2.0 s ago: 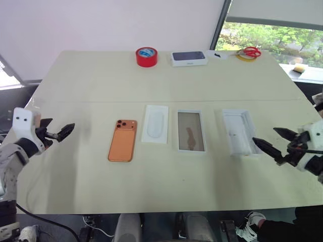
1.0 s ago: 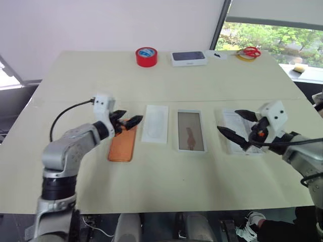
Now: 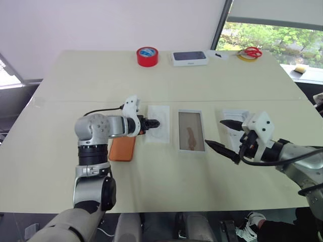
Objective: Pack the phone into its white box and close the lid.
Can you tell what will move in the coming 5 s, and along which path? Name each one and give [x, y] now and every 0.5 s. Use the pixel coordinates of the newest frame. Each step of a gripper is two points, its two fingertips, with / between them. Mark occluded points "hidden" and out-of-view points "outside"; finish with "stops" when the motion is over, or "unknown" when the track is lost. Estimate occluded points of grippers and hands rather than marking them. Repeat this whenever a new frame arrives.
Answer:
white insert tray: [157, 124] [163, 123] [155, 116] [149, 111] [150, 112] [152, 112] [160, 122] [163, 129] [162, 131] [161, 131] [161, 135]
white box base: [191, 131] [191, 131] [191, 131] [191, 131] [180, 132] [169, 132] [162, 132] [164, 132] [162, 132] [161, 133] [161, 136]
left gripper: [160, 124]/[156, 124] [153, 123]/[152, 124] [144, 116]/[143, 117] [138, 111]/[137, 112] [139, 111]/[138, 113] [140, 112]/[139, 113] [150, 121]/[148, 123] [152, 123]/[150, 125] [140, 119]/[137, 119] [136, 129]/[130, 124] [132, 137]/[124, 128]
right gripper: [205, 140]/[220, 122] [199, 154]/[210, 133] [193, 161]/[199, 139] [189, 158]/[190, 147] [181, 152]/[183, 139] [173, 145]/[176, 131] [183, 140]/[187, 125] [181, 134]/[185, 122] [174, 123]/[175, 122] [164, 136]/[165, 134] [157, 149]/[158, 147]

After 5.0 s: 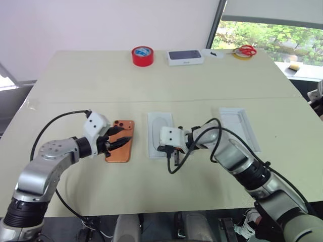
orange phone: [120, 141] [120, 141] [120, 141] [122, 141] [123, 140] [123, 139] [124, 138] [128, 135] [145, 123] [161, 132] [164, 136]
left gripper: [132, 137]/[124, 128] [116, 132]/[102, 125] [113, 137]/[97, 134] [125, 144]/[114, 145] [128, 140]/[119, 142] [129, 136]/[123, 138] [128, 137]/[125, 139] [127, 134]/[125, 136] [143, 123]/[141, 125] [159, 131]/[157, 133] [159, 135]/[157, 136]
right gripper: [157, 149]/[158, 147] [146, 133]/[147, 132] [137, 133]/[138, 132] [134, 141]/[135, 139] [135, 141]/[135, 139] [134, 141]/[135, 139] [135, 141]/[136, 139] [139, 136]/[140, 134] [156, 125]/[157, 123] [189, 129]/[190, 128] [193, 131]/[194, 129]

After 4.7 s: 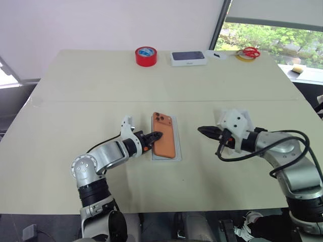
white insert tray: [166, 137] [165, 137] [165, 137] [170, 138] [193, 144] [211, 148] stops
white box base: [166, 138] [166, 138] [166, 138] [170, 139] [193, 145] [211, 150] stops
orange phone: [164, 135] [164, 136] [164, 137] [169, 139] [192, 144] [211, 148] stops
white box lid with phone picture: [242, 132] [242, 132] [242, 132] [242, 132] [244, 133] [245, 134] [244, 133] [244, 132] [245, 130] [236, 129] [213, 134]
left gripper: [163, 134]/[160, 136] [156, 136]/[154, 137] [150, 138]/[148, 138] [155, 141]/[154, 140] [178, 146]/[177, 145] [194, 149]/[193, 147] [182, 143]/[181, 142] [176, 144]/[175, 142] [177, 146]/[176, 145] [176, 145]/[175, 144] [176, 141]/[175, 140]
right gripper: [197, 130]/[198, 128] [191, 132]/[192, 130] [184, 134]/[185, 132] [183, 137]/[184, 135] [206, 143]/[207, 141] [226, 148]/[227, 147] [231, 144]/[234, 138] [229, 135]/[233, 126] [227, 135]/[229, 133] [223, 134]/[224, 130] [203, 138]/[205, 135]

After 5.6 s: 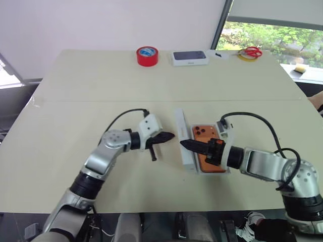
white box lid with phone picture: [185, 140] [198, 142] [197, 143] [194, 142] [204, 143] [211, 145] [211, 148] stops
left gripper: [175, 136]/[174, 135] [198, 140]/[197, 138] [190, 138]/[189, 137] [175, 136]/[174, 134] [188, 143]/[187, 142] [194, 147]/[193, 146] [194, 148]/[193, 147] [197, 142]/[196, 140] [177, 132]/[176, 131] [141, 124]/[139, 123] [111, 118]/[109, 117]
right gripper: [180, 143]/[182, 142] [219, 129]/[220, 128] [222, 131]/[223, 129] [215, 136]/[216, 135] [217, 139]/[218, 138] [221, 145]/[222, 143] [223, 150]/[224, 148] [224, 155]/[225, 154] [227, 149]/[228, 148] [232, 135]/[233, 133] [236, 124]/[237, 123]

